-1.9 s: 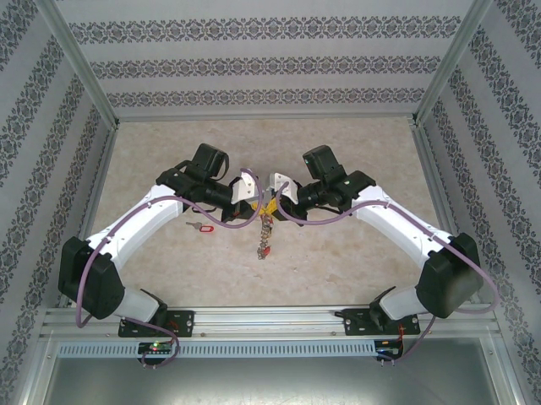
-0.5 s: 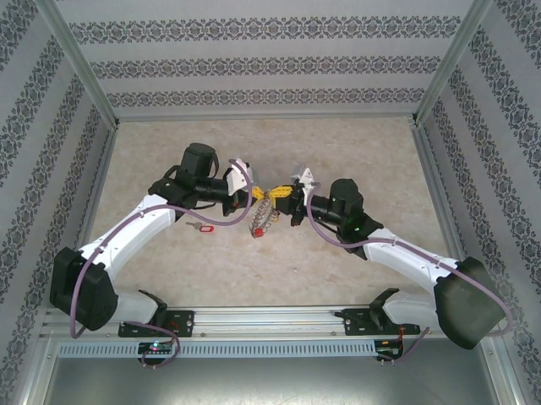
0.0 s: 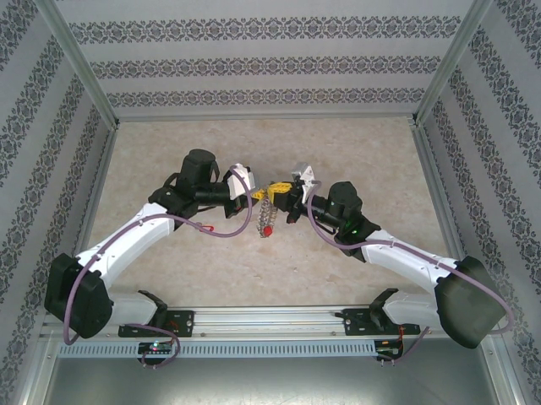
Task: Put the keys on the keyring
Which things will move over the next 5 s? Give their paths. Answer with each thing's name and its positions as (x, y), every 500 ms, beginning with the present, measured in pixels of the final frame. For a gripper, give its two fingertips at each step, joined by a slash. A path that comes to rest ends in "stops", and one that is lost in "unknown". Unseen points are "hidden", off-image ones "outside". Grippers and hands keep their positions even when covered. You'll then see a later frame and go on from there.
large metal keyring with small rings and keys: (267, 215) (262, 214) (261, 217) (260, 219) (259, 221) (258, 222) (256, 222) (258, 226) (260, 233) (261, 237) (263, 241)
robot's left gripper: (264, 196)/(264, 197) (259, 196)/(262, 209) (238, 186)/(243, 198) (252, 190)/(253, 200) (258, 201)/(258, 203) (258, 198)/(259, 207) (255, 196)/(256, 206) (258, 202)/(258, 203) (256, 213)/(256, 214) (262, 222)/(262, 222) (265, 223)/(264, 224)
robot's right gripper: (269, 188)/(269, 188) (265, 191)/(265, 191) (266, 193)/(266, 193) (264, 200)/(264, 199) (263, 203)/(263, 202) (263, 202)/(263, 202) (263, 202)/(263, 202) (260, 202)/(260, 202) (263, 214)/(264, 204) (270, 229)/(271, 218) (267, 229)/(267, 221)

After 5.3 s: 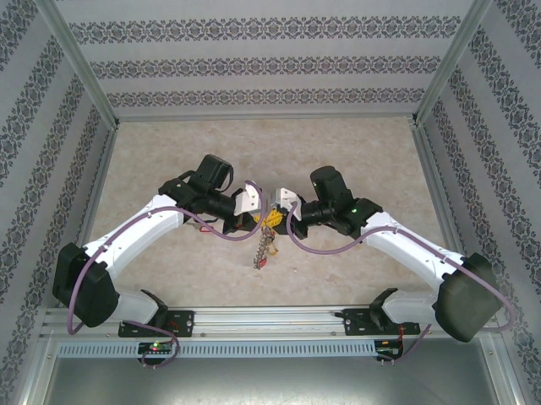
large metal keyring with small rings and keys: (265, 244) (266, 242) (280, 222) (271, 223) (265, 223) (266, 218) (274, 215) (263, 211) (259, 217) (260, 223) (265, 225)
robot's left gripper: (265, 224)/(265, 225) (266, 221)/(265, 227) (269, 214)/(269, 215) (267, 200)/(268, 208) (267, 203)/(267, 203) (266, 205)/(266, 205) (270, 208)/(270, 208) (258, 207)/(260, 213) (256, 190)/(260, 198) (261, 194)/(264, 201) (261, 198)/(263, 204)
robot's right gripper: (267, 226)/(267, 222) (269, 220)/(269, 220) (274, 207)/(274, 207) (272, 204)/(272, 204) (271, 205)/(272, 205) (270, 196)/(270, 196) (262, 194)/(262, 193) (265, 193)/(265, 193) (265, 199)/(265, 199) stops

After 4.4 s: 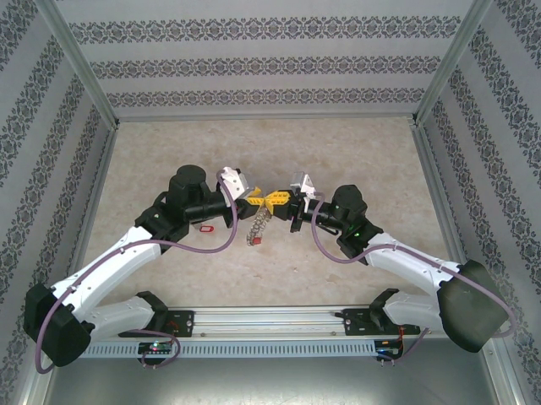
large metal keyring with small rings and keys: (260, 223) (264, 225) (263, 226) (259, 227) (259, 227) (259, 226) (261, 227) (263, 228) (267, 236) (272, 243) (275, 249)
robot's left gripper: (260, 193)/(264, 201) (262, 197)/(263, 202) (260, 205)/(261, 210) (258, 202)/(259, 209) (252, 199)/(253, 206) (255, 201)/(256, 206) (258, 202)/(258, 205) (258, 205)/(258, 206) (262, 221)/(262, 221) (274, 227)/(274, 228) (275, 230)/(275, 231)
robot's right gripper: (265, 200)/(265, 200) (265, 202)/(265, 202) (263, 202)/(263, 202) (261, 202)/(261, 202) (260, 203)/(260, 203) (260, 202)/(260, 202) (260, 202)/(260, 202) (260, 205)/(260, 203) (281, 225)/(282, 210) (279, 235)/(278, 223) (277, 229)/(277, 229)

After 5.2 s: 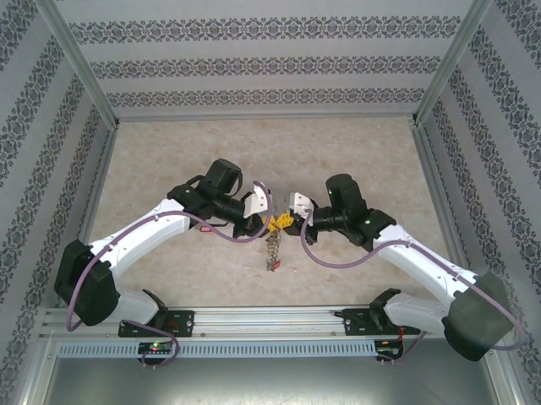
large metal keyring with small rings and keys: (274, 246) (281, 238) (283, 214) (275, 221) (273, 223) (276, 225) (273, 229) (272, 232) (273, 237) stops
robot's left gripper: (275, 226)/(275, 231) (278, 216)/(278, 223) (280, 209)/(281, 215) (263, 187)/(265, 193) (275, 192)/(275, 199) (275, 199)/(275, 204) (275, 204)/(275, 207) (274, 212)/(274, 212) (273, 219)/(273, 220) stops
robot's right gripper: (278, 224)/(278, 224) (281, 213)/(281, 213) (288, 193)/(288, 193) (286, 197)/(286, 197) (281, 201)/(281, 201) (279, 201)/(279, 201) (279, 202)/(279, 202) (278, 211)/(280, 203) (281, 226)/(282, 213) (277, 225)/(277, 215) (274, 220)/(274, 220)

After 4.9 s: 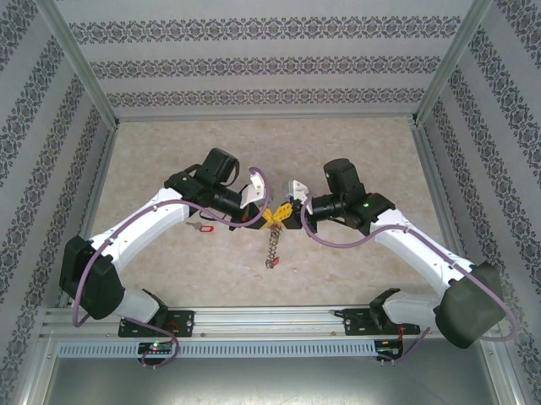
large metal keyring with small rings and keys: (274, 243) (275, 234) (276, 226) (275, 220) (275, 219) (276, 220) (273, 224) (269, 231) (273, 242) stops
robot's left gripper: (273, 222)/(273, 223) (272, 216)/(272, 221) (276, 204)/(276, 204) (276, 200)/(276, 206) (269, 193)/(270, 199) (272, 188)/(273, 194) (275, 199)/(275, 200) (270, 211)/(270, 211) (273, 222)/(273, 223) stops
robot's right gripper: (274, 220)/(274, 219) (273, 211)/(273, 211) (277, 199)/(277, 198) (283, 192)/(283, 192) (282, 194)/(282, 194) (279, 195)/(279, 195) (277, 195)/(277, 195) (289, 204)/(292, 193) (283, 230)/(283, 216) (279, 227)/(279, 223) (276, 225)/(276, 225)

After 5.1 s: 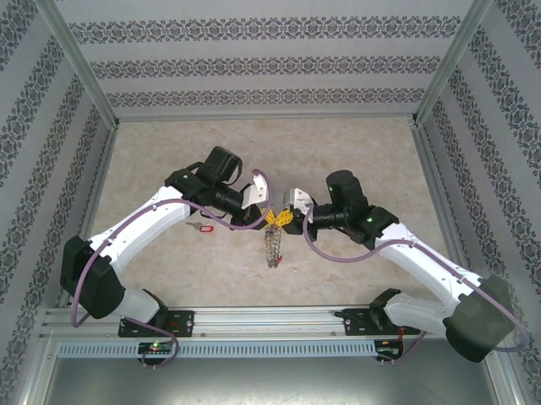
large metal keyring with small rings and keys: (273, 243) (270, 234) (266, 233) (267, 239) (272, 237) (274, 231) (275, 225) (279, 224) (281, 232) (298, 225) (291, 229)
robot's left gripper: (274, 221)/(273, 224) (274, 210)/(274, 213) (270, 212)/(270, 212) (268, 220)/(268, 220) (268, 220)/(268, 220) (267, 213)/(267, 219) (270, 210)/(270, 216) (259, 203)/(261, 210) (242, 194)/(246, 199) (192, 191)/(216, 191) (234, 204)/(251, 205)
robot's right gripper: (275, 223)/(276, 223) (275, 211)/(275, 211) (277, 225)/(279, 215) (276, 223)/(277, 214) (272, 222)/(272, 219) (271, 216)/(271, 216) (275, 201)/(276, 201) (281, 203)/(281, 203) (285, 215)/(286, 215) (298, 209)/(298, 209) (292, 210)/(292, 210)

